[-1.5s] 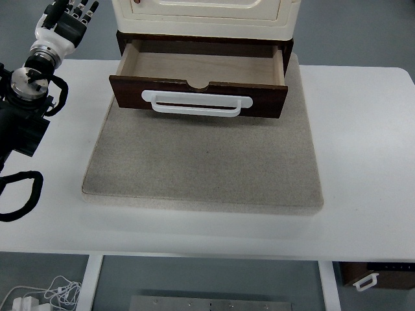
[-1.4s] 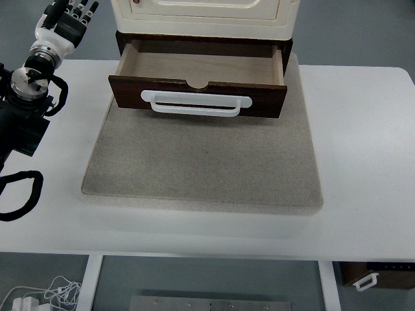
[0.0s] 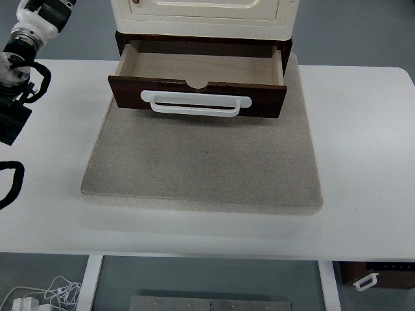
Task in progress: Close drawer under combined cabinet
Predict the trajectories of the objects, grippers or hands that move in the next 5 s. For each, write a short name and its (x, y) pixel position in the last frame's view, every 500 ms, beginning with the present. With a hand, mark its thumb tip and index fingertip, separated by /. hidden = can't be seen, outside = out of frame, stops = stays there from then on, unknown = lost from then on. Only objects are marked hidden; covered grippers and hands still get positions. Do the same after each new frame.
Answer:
black and white robot hand: outside outside outside outside outside (201, 119)/(258, 44) (188, 179)/(241, 131) (181, 193)/(226, 154) (178, 185)/(219, 150) (178, 175)/(215, 140) (179, 161)/(213, 125)

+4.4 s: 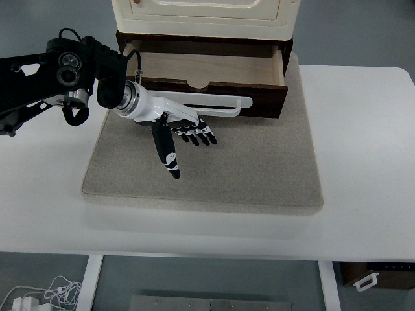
dark wooden drawer with white handle: (198, 80) (200, 76) (201, 72) (202, 67) (203, 62) stops
black and white robot hand: (178, 178)/(216, 143) (179, 164)/(213, 128) (180, 150)/(210, 113) (181, 136)/(207, 98) (179, 125)/(202, 86) (191, 106)/(210, 69) (222, 70)/(237, 35) (253, 34)/(262, 1) outside outside outside

